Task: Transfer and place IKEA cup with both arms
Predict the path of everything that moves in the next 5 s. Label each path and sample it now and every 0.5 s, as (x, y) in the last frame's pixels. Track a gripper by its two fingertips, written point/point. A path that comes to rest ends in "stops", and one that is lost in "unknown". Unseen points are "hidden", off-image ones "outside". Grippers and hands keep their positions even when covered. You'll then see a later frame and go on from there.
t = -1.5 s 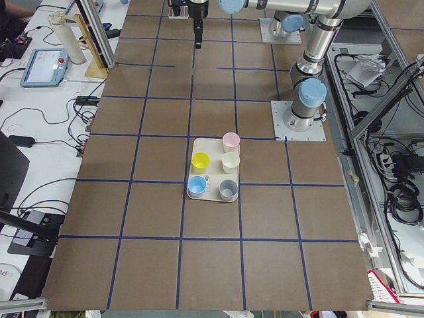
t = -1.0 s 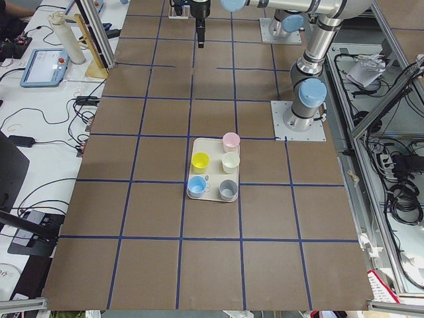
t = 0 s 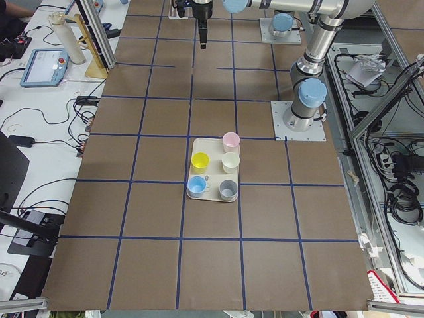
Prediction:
robot's left gripper: (203, 49)/(202, 35) (204, 49)/(203, 35) (205, 48)/(203, 35) (204, 48)/(203, 35) (204, 49)/(202, 35) (204, 49)/(202, 35) (203, 48)/(202, 35) (203, 46)/(200, 29) (201, 50)/(194, 29) (200, 40)/(191, 20) (204, 19)/outside

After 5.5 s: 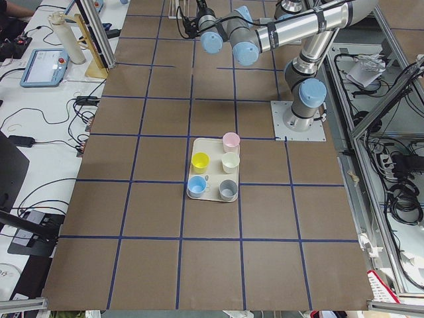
light blue cup: hidden hidden hidden hidden hidden hidden hidden hidden hidden (204, 88) (204, 114)
robot's left gripper: (206, 13)/outside (208, 3)/outside outside outside outside outside outside (210, 7)/(210, 6) (208, 50)/(207, 49) (207, 88)/(207, 87) (204, 120)/(204, 120)

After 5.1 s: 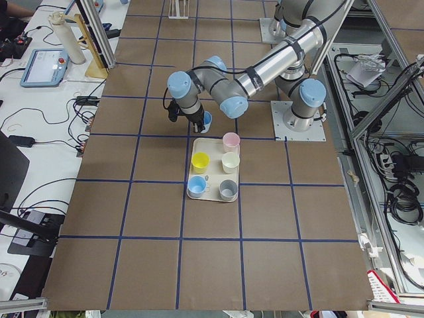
light blue cup: (204, 122) (203, 131) (202, 137) stops
robot's left gripper: (204, 129)/(204, 128) (202, 143)/(202, 142) (202, 145)/(202, 144) (201, 147)/(202, 144) (195, 147)/(198, 132) (183, 110)/(184, 93) (181, 64)/(181, 49) (193, 53)/(193, 40) (201, 50)/(201, 37) stops

